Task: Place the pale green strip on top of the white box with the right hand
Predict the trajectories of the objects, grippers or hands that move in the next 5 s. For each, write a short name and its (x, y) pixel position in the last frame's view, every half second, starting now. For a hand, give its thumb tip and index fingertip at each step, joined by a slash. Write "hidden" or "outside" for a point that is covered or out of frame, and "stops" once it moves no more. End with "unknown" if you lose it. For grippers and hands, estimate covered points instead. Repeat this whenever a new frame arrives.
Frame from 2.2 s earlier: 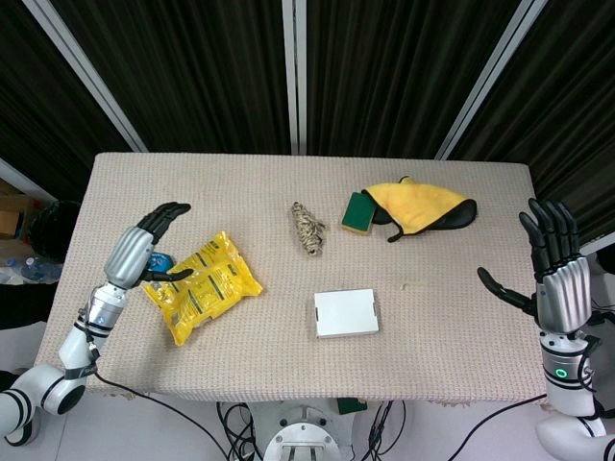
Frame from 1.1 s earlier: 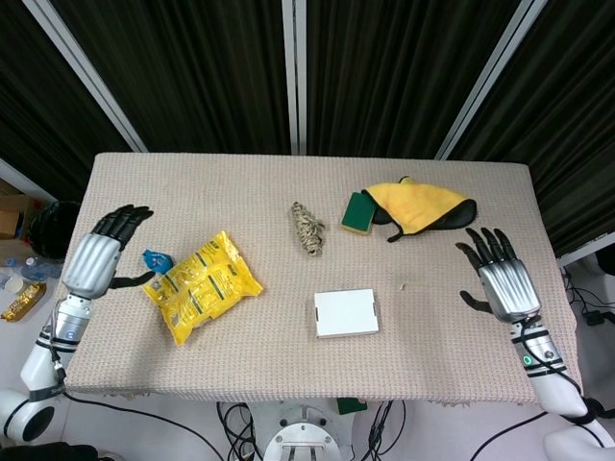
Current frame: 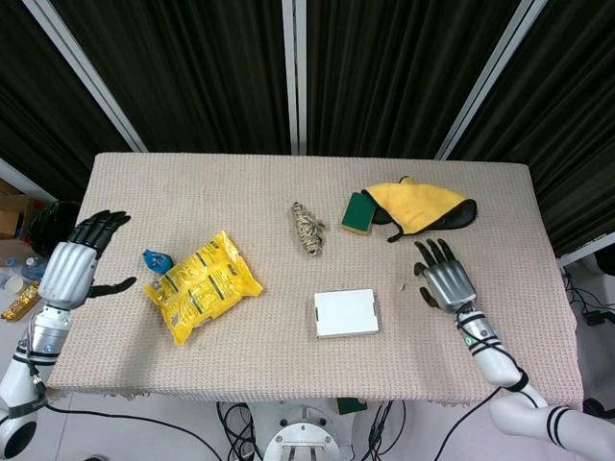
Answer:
pale green strip: (414, 286) (414, 286) (414, 286) (415, 286) (405, 289) (373, 303) (368, 312) (362, 314) stops
left robot hand: (135, 279)/(130, 217) (134, 279)/(128, 217) (134, 279)/(128, 217) (133, 279)/(128, 218) (127, 278)/(121, 217) (117, 277)/(107, 214) stops
right robot hand: (421, 289)/(416, 273) (417, 288)/(414, 278) (415, 285)/(414, 279) (415, 283)/(415, 279) (405, 287)/(404, 283) (371, 303)/(369, 299) (368, 313)/(365, 307) (362, 313)/(359, 307) (358, 312)/(347, 298) (357, 307)/(331, 274) (377, 297)/(351, 267)

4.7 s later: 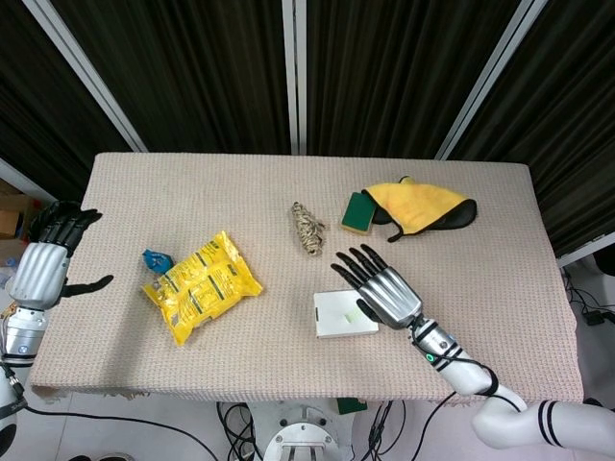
right robot hand: (358, 302)/(332, 266) (393, 293)/(368, 268) (379, 325)/(349, 299) (380, 325)/(353, 303) (377, 331)/(351, 311) (375, 334)/(349, 316) (372, 335)/(348, 320) (371, 335)/(347, 319) (370, 338)/(346, 323) stops

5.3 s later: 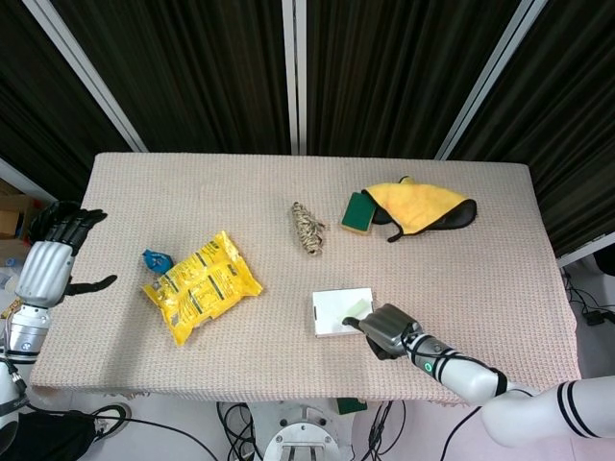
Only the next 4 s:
left robot hand: (116, 277)/(107, 214) (115, 276)/(106, 213) (115, 275)/(105, 213) (114, 275)/(103, 213) (113, 275)/(104, 213) (115, 276)/(106, 213) (117, 276)/(108, 213) (116, 277)/(107, 215) (98, 294)/(88, 233)
right robot hand: (367, 337)/(343, 322) (365, 335)/(341, 321) (365, 333)/(341, 320) (363, 332)/(340, 318) (366, 331)/(344, 317) (372, 329)/(351, 314) (379, 327)/(357, 310) (395, 307)/(374, 289) (487, 286)/(496, 236)

